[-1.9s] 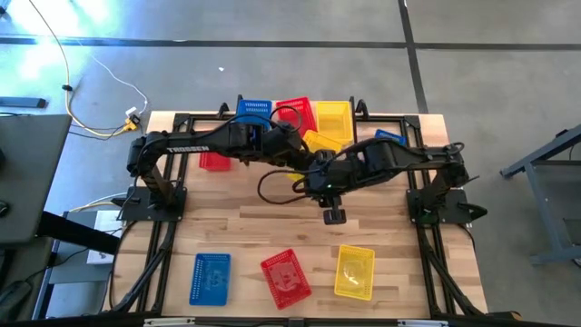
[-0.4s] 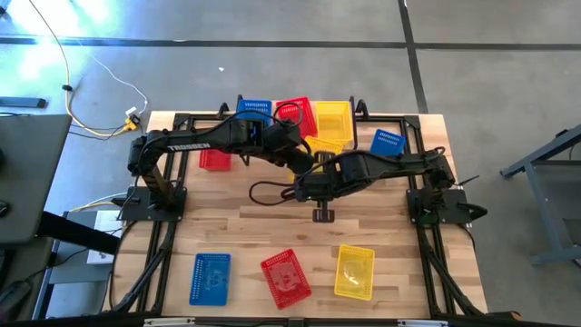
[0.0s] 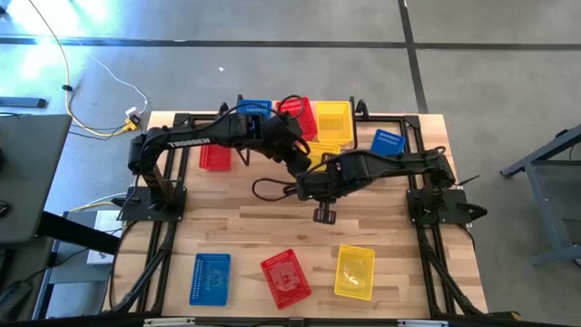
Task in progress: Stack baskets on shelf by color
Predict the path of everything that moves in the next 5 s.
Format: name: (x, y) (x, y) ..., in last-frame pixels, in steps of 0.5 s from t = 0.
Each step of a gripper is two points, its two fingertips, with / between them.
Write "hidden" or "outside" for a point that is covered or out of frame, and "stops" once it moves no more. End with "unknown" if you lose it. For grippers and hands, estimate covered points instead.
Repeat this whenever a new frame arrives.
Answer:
yellow plastic basket: (318, 164) (319, 164) (323, 136) (331, 114) (339, 99) (334, 111) (335, 113) (337, 113) (338, 113) stops
robot's left gripper: (298, 157)/(304, 162) (292, 140)/(296, 146) (277, 124)/(281, 131) (272, 114)/(276, 120) (268, 106)/(272, 112) stops
robot's right gripper: (319, 191)/(319, 191) (321, 191)/(321, 191) (326, 165)/(326, 165) (339, 115)/(339, 115) (343, 125)/(343, 125) (340, 134)/(340, 134) (340, 134)/(340, 134) (343, 133)/(343, 133) (343, 134)/(343, 134) (344, 133)/(344, 132) (347, 131)/(348, 124)

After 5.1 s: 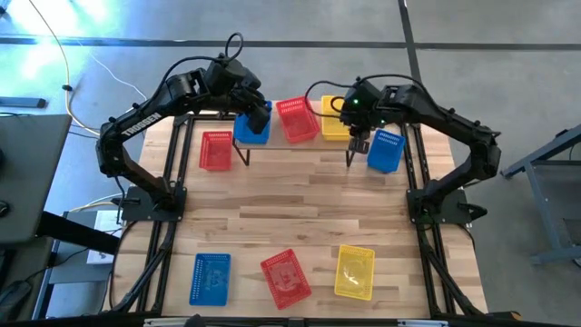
blue plastic basket: (386, 151) (386, 151) (386, 151) (386, 151) (386, 151) (386, 151) (386, 151) (386, 151) (386, 153) (387, 156) (385, 170)
robot's left gripper: (266, 103)/(270, 109) (257, 108)/(261, 114) (256, 110)/(260, 116) (256, 110)/(260, 116) (256, 110)/(260, 116) (256, 110)/(260, 116) (256, 109)/(260, 116) (256, 110)/(260, 117) stops
robot's right gripper: (349, 130)/(351, 123) (369, 117)/(374, 111) (374, 153)/(377, 147) (376, 175)/(377, 169) (380, 178)/(381, 172) (376, 177)/(376, 171) (376, 172)/(377, 166) (381, 172)/(383, 167) (385, 175)/(387, 171) (387, 174)/(387, 174) (386, 186)/(386, 186)

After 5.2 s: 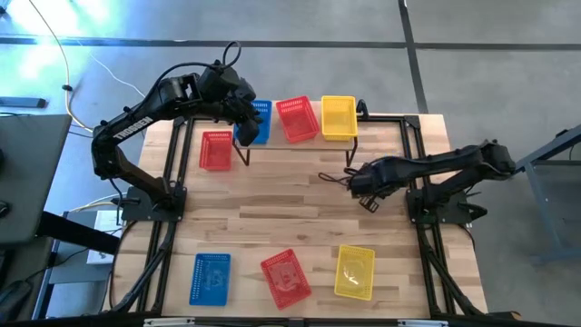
blue plastic basket: (384, 177) (381, 181) (378, 185) (377, 185) (361, 188) (334, 187) (303, 178) (294, 169) (294, 171) (295, 182) (293, 186)
robot's left gripper: (259, 114)/(263, 120) (259, 114)/(263, 120) (259, 114)/(263, 120) (258, 114)/(262, 121) (256, 117)/(259, 124) (253, 120)/(258, 125) (250, 126)/(256, 129) (254, 142)/(260, 143) (261, 162)/(268, 163) (269, 178)/(276, 180) (274, 182)/(281, 184)
robot's right gripper: (380, 186)/(380, 186) (366, 191)/(366, 191) (357, 198)/(362, 194) (360, 203)/(367, 198) (365, 209)/(366, 208) (337, 212)/(337, 212) (314, 203)/(314, 203) (311, 185)/(311, 185) (311, 196)/(311, 196) (310, 204)/(310, 204) (309, 204)/(309, 204)

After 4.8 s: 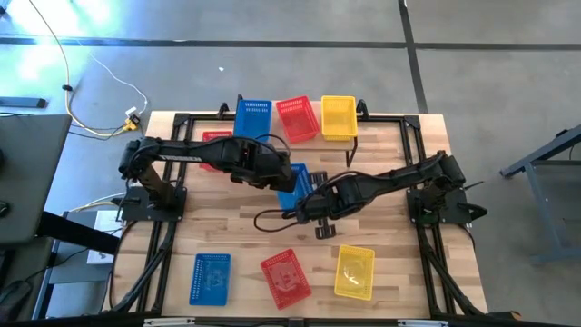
blue plastic basket: (293, 187) (293, 187) (291, 188) (286, 186) (282, 183) (273, 167) (256, 129) (248, 110) (251, 112) (252, 115) (253, 120)
robot's left gripper: (271, 182)/(278, 183) (271, 183)/(278, 184) (271, 182)/(278, 183) (275, 181)/(276, 181) (274, 178)/(274, 178) (261, 154)/(261, 154) (244, 118)/(244, 118) (237, 106)/(237, 106) stops
robot's right gripper: (310, 204)/(310, 204) (309, 203)/(309, 203) (305, 206)/(305, 206) (303, 204)/(303, 204) (303, 209)/(302, 203) (302, 202)/(303, 190) (299, 188)/(302, 176) (299, 178)/(303, 167) (301, 175)/(305, 164) (309, 165)/(313, 155) (312, 159)/(316, 148)

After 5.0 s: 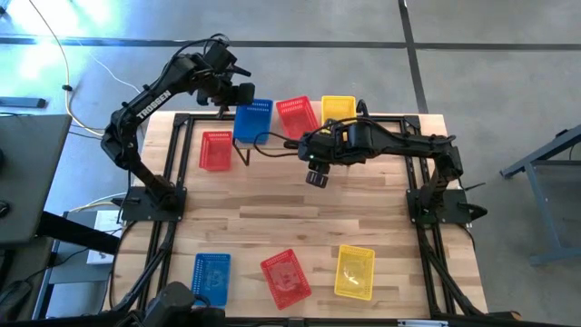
red plastic basket: (285, 278) (285, 278) (285, 278) (285, 278) (285, 278) (287, 278) (289, 277) (290, 268) (288, 237) (292, 185) (303, 130)
robot's left gripper: (237, 104)/(242, 104) (238, 113)/(241, 115) (242, 138)/(245, 141) (245, 147)/(247, 151) (244, 147)/(247, 150) (244, 148)/(247, 151) (244, 148)/(247, 151) (244, 148)/(247, 151) (243, 144)/(246, 147) (243, 137)/(245, 141) (242, 137)/(245, 140)
robot's right gripper: (312, 159)/(316, 148) (308, 181)/(314, 172) (308, 215)/(315, 207) (301, 245)/(306, 237) (301, 262)/(306, 255) (296, 265)/(302, 258) (298, 271)/(303, 265) (298, 261)/(298, 261) (295, 229)/(295, 229) (299, 170)/(299, 170) (314, 111)/(314, 111)

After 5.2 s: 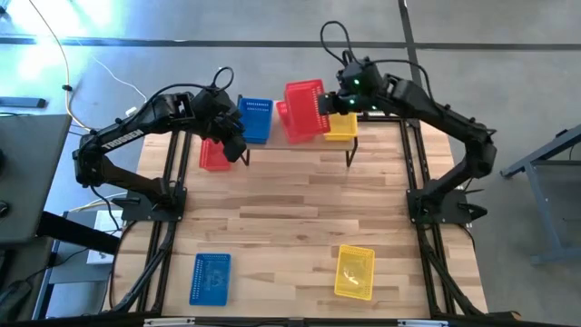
red plastic basket: (307, 108) (304, 109) (302, 110) (300, 111) (300, 112) (299, 113) (299, 113) (298, 116) stops
robot's right gripper: (320, 104)/(320, 104) (310, 103)/(310, 103) (311, 104)/(311, 104) (312, 106)/(312, 106) (312, 106)/(312, 106) (311, 108)/(311, 108) (310, 108)/(311, 108) (308, 107)/(312, 106) (315, 112)/(320, 110) (306, 125)/(310, 122) (305, 139)/(306, 133)

